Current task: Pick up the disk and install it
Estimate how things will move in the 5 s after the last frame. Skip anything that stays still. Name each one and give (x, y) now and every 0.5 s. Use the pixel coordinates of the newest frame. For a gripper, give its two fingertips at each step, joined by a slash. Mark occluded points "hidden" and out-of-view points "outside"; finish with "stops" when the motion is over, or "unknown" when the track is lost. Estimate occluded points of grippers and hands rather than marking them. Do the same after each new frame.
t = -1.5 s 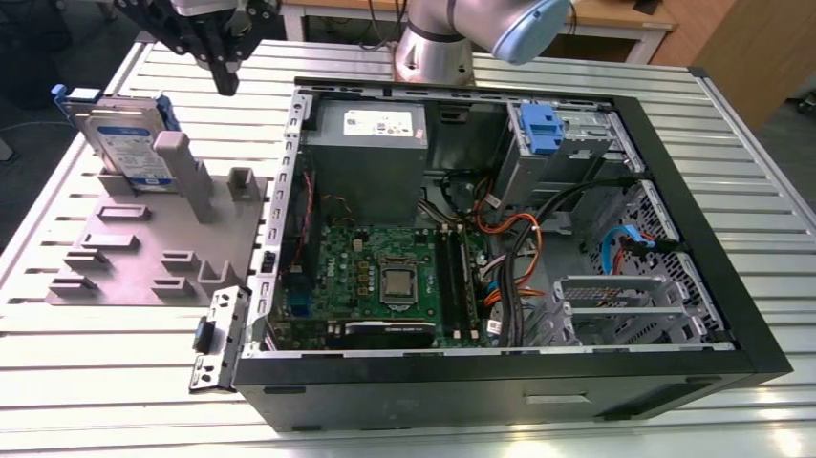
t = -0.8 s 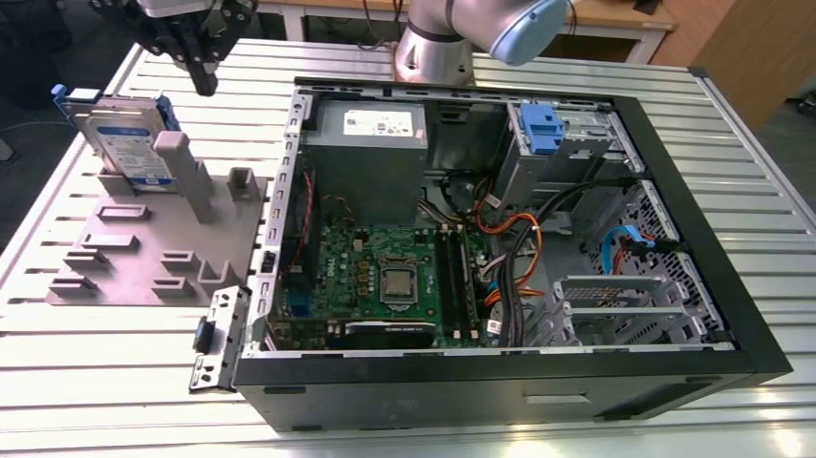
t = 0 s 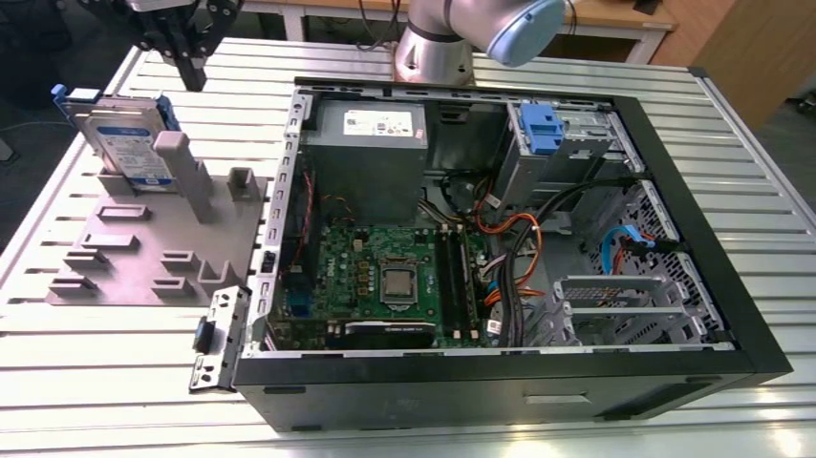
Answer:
gripper: (203, 88)/(202, 88) (196, 89)/(196, 89) (173, 89)/(173, 89) (151, 88)/(150, 88) (135, 87)/(135, 87) (129, 83)/(128, 83) (111, 82)/(111, 82) (93, 82)/(92, 82) (84, 83)/(83, 83) stops

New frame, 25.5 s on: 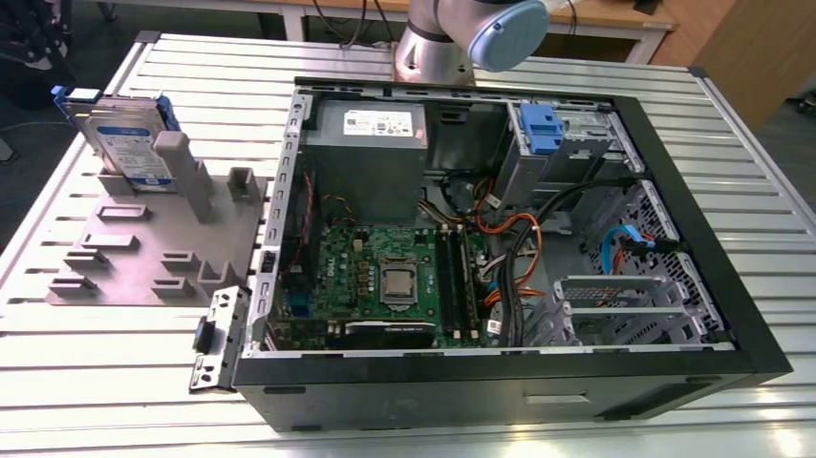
gripper: (69, 85)/(69, 85) (70, 85)/(69, 86) (72, 86)/(71, 86) (79, 82)/(70, 91) (87, 78)/(69, 96) (93, 79)/(72, 100) (94, 83)/(74, 104) (96, 86)/(76, 108) (97, 88)/(78, 109) (98, 91)/(79, 112) (99, 96)/(81, 117)

